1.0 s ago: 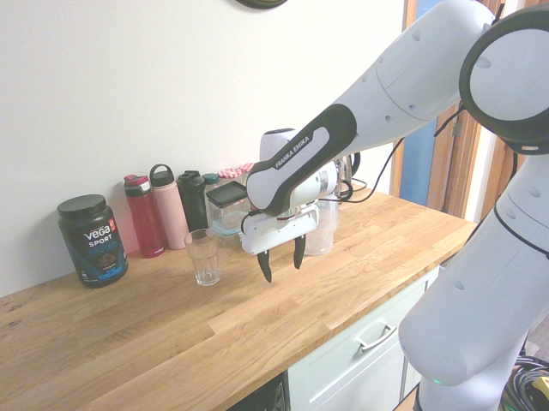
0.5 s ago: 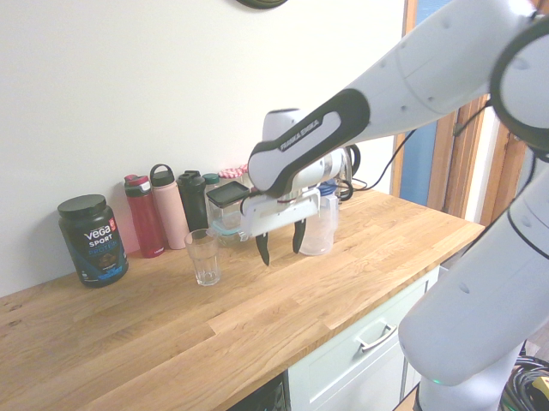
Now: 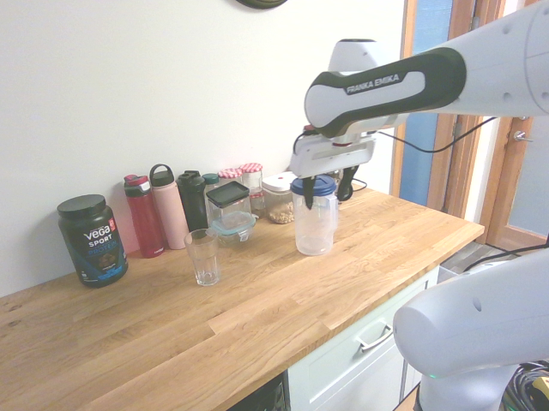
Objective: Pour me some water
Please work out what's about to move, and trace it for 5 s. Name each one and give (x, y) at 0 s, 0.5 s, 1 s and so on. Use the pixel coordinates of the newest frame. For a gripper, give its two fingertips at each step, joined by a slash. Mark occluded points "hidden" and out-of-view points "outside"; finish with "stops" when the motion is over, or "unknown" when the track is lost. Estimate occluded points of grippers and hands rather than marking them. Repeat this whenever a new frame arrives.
clear pitcher with blue lid: (314, 216) (314, 216) (314, 216) (314, 216) (306, 209) (296, 200) (267, 196) (240, 209) (240, 216) (248, 216) (244, 212)
robot gripper: (310, 209)/(340, 199) (320, 214)/(348, 206) (317, 219)/(341, 211) (320, 221)/(335, 214) (316, 212)/(326, 206) (309, 200)/(317, 197) (283, 191)/(290, 188) (256, 196)/(262, 193) (250, 200)/(255, 197) (255, 200)/(259, 197) (247, 195)/(252, 192)

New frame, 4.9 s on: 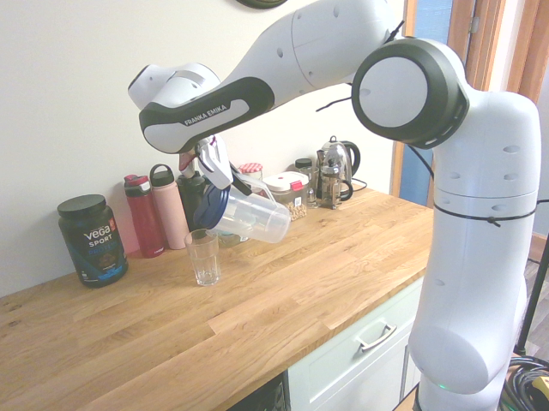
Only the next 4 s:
clear pitcher with blue lid: (244, 212) (246, 211) (253, 196) (272, 181) (296, 195) (306, 194) (310, 207) (312, 214) (312, 214)
robot gripper: (247, 195)/(251, 192) (249, 193)/(254, 190) (260, 180)/(265, 176) (283, 167)/(289, 163) (309, 186)/(315, 182) (315, 193)/(322, 190) (318, 208)/(325, 205) (320, 217)/(328, 213) (321, 218)/(329, 213)

